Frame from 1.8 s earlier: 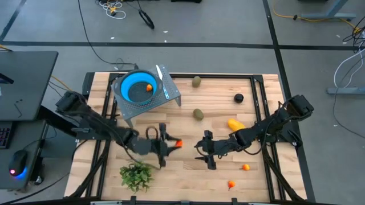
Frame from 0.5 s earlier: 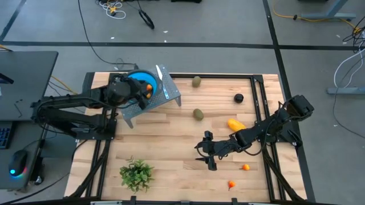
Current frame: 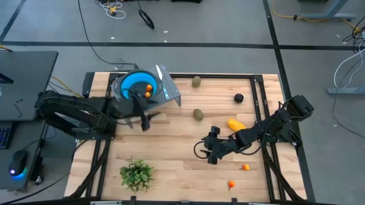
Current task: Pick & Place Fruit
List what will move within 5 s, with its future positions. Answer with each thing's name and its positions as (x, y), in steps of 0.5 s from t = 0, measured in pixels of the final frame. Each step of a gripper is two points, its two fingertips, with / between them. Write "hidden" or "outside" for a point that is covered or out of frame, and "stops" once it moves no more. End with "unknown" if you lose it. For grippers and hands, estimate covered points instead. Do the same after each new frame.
brown kiwi: (198, 114) (198, 114) (198, 114) (197, 114) (196, 112) (196, 112) (191, 127) (185, 138) (181, 143) (181, 147) (180, 147)
robot's left gripper: (159, 103)/(161, 112) (171, 129)/(171, 138) (180, 138)/(178, 149) (180, 136)/(178, 147) (179, 137)/(178, 147) (179, 136)/(178, 146) (177, 139)/(175, 149) (174, 143)/(171, 154) (180, 143)/(177, 155) (184, 141)/(181, 153) (184, 142)/(182, 152)
robot's right gripper: (200, 150)/(202, 140) (202, 129)/(207, 121) (196, 117)/(202, 110) (194, 117)/(199, 110) (194, 114)/(199, 107) (194, 115)/(198, 108) (189, 127)/(192, 120) (183, 145)/(183, 137) (179, 150)/(178, 142) (179, 154)/(177, 145) (179, 153)/(177, 145)

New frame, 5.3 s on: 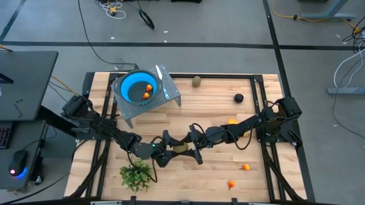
red-orange cherry: (147, 96) (147, 96) (147, 96) (147, 96) (147, 96) (145, 95) (140, 90) (135, 85) stops
brown kiwi: (180, 147) (179, 148) (177, 148) (172, 138) (152, 102) (144, 89) (140, 90) (137, 90) stops
robot's left gripper: (184, 144)/(182, 153) (183, 145)/(181, 153) (179, 145)/(179, 153) (177, 137)/(177, 147) (146, 90)/(153, 99) (141, 83)/(150, 92) (150, 93)/(158, 106) (167, 113)/(171, 129) (174, 125)/(177, 141) stops
robot's right gripper: (179, 153)/(177, 144) (179, 154)/(177, 144) (181, 154)/(179, 142) (194, 146)/(194, 135) (194, 143)/(195, 132) (193, 142)/(194, 131) (195, 141)/(197, 130) (214, 137)/(218, 127) (234, 130)/(240, 121) (238, 132)/(244, 123) (234, 134)/(239, 126)

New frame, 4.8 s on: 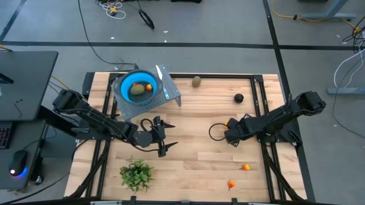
yellow mango: (234, 127) (233, 126) (206, 142) (193, 149) (181, 153) (175, 153) (174, 152) (169, 143) (158, 120) (147, 98) (141, 90)
robot's left gripper: (175, 127)/(178, 142) (175, 127)/(178, 142) (177, 139)/(175, 153) (178, 146)/(173, 160) (178, 148)/(171, 162) (178, 149)/(171, 163) (177, 150)/(172, 160) (176, 150)/(172, 159) (171, 136)/(169, 147) (144, 87)/(150, 97) (137, 81)/(146, 91)
robot's right gripper: (234, 134)/(240, 126) (232, 134)/(236, 127) (206, 149)/(206, 141) (193, 154)/(192, 146) (180, 159)/(179, 150) (173, 157)/(172, 148) (174, 157)/(172, 148) (174, 158)/(171, 147) (179, 157)/(176, 145) (180, 155)/(177, 143) (181, 154)/(179, 141)

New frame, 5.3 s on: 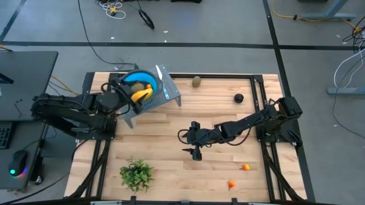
red-orange cherry: (231, 184) (231, 184) hidden hidden hidden hidden hidden (195, 157) (179, 156) (175, 155) (173, 155)
robot's left gripper: (139, 81)/(148, 93) (159, 111)/(162, 125) (173, 135)/(174, 149) (175, 136)/(176, 149) (175, 136)/(176, 149) (175, 136)/(176, 149) (175, 136)/(176, 150) (175, 144)/(173, 156) (177, 153)/(175, 162) (177, 153)/(175, 159) (177, 151)/(175, 156)
robot's right gripper: (182, 149)/(182, 137) (205, 159)/(204, 147) (225, 186)/(223, 173) (230, 190)/(228, 177) (232, 189)/(230, 179) (231, 189)/(229, 183) (222, 182)/(221, 177) (194, 156)/(195, 151) (177, 158)/(177, 153) (173, 159)/(173, 154) (172, 156)/(172, 151)

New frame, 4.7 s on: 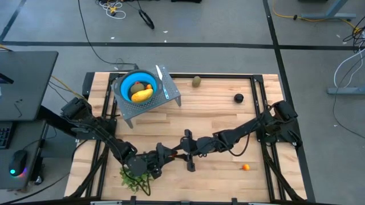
red-orange cherry: (173, 155) (173, 155) (173, 155) (173, 156) (171, 156) (162, 129) (147, 93) (143, 83) stops
robot's left gripper: (177, 153)/(175, 159) (177, 152)/(175, 156) (176, 153)/(175, 155) (177, 156)/(176, 159) (176, 158)/(174, 163) (166, 127)/(166, 134) (146, 86)/(149, 91) (141, 80)/(147, 87) (154, 97)/(158, 109) (173, 127)/(174, 139) (179, 131)/(180, 144)
robot's right gripper: (172, 156)/(172, 151) (172, 157)/(172, 151) (172, 156)/(172, 151) (172, 158)/(172, 148) (186, 158)/(185, 147) (188, 159)/(188, 148) (183, 151)/(184, 141) (188, 143)/(190, 133) (210, 158)/(211, 148) (240, 172)/(241, 162) (246, 172)/(246, 162)

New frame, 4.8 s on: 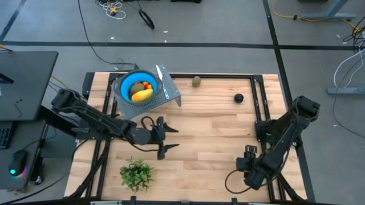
yellow-orange cherry: hidden hidden hidden hidden (220, 163) (193, 161) (183, 154) (181, 152) (180, 152) stops
robot's left gripper: (179, 132)/(179, 144) (179, 130)/(180, 143) (181, 126)/(183, 138) (181, 125)/(183, 138) (180, 141)/(178, 154) (177, 157)/(173, 163) (182, 156)/(179, 162) (183, 152)/(180, 158) (183, 152)/(181, 156) (183, 152)/(181, 156) (181, 154)/(180, 157)
robot's right gripper: (244, 171)/(244, 161) (246, 172)/(246, 162) (247, 170)/(246, 163) (246, 170)/(246, 165) (220, 165)/(221, 160) (190, 163)/(190, 158) (182, 158)/(182, 152) (179, 155)/(178, 150) (178, 154)/(178, 149) (178, 153)/(178, 148) (178, 153)/(177, 146)

